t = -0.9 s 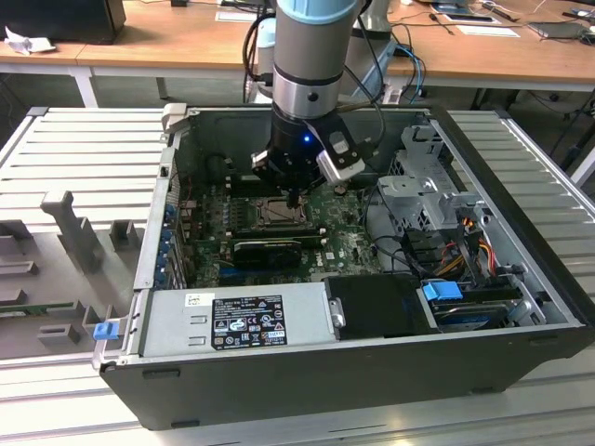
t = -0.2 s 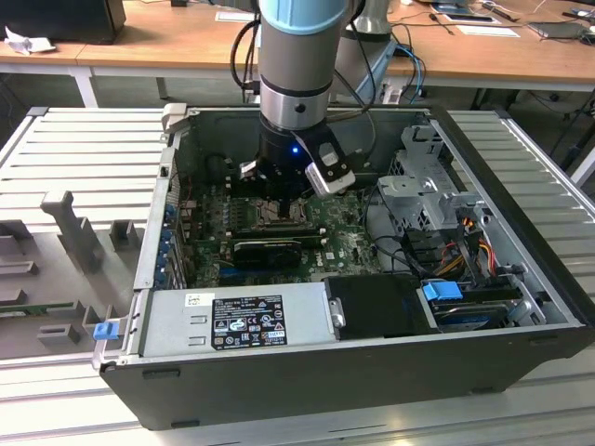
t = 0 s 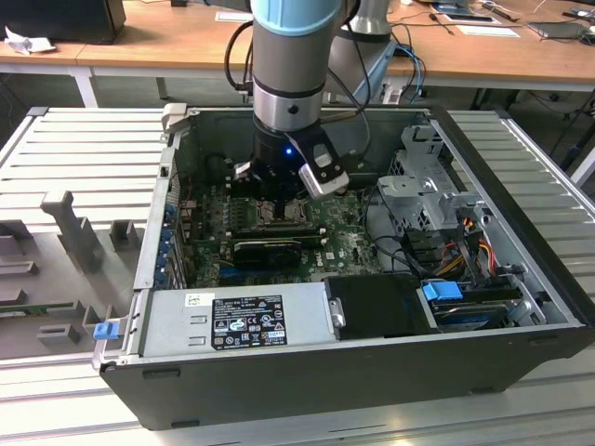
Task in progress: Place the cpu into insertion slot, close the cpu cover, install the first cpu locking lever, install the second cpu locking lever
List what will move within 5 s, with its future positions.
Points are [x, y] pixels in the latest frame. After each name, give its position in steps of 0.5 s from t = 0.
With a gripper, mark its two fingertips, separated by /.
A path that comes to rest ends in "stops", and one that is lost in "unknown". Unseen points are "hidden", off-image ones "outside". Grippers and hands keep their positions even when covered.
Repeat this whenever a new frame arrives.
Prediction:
gripper: [279, 216]/[279, 216] [276, 220]/[275, 220] [274, 224]/[274, 224] [269, 223]/[269, 223] [264, 223]/[264, 223] [263, 227]/[263, 227] [260, 227]/[260, 228] [260, 228]/[260, 228] stops

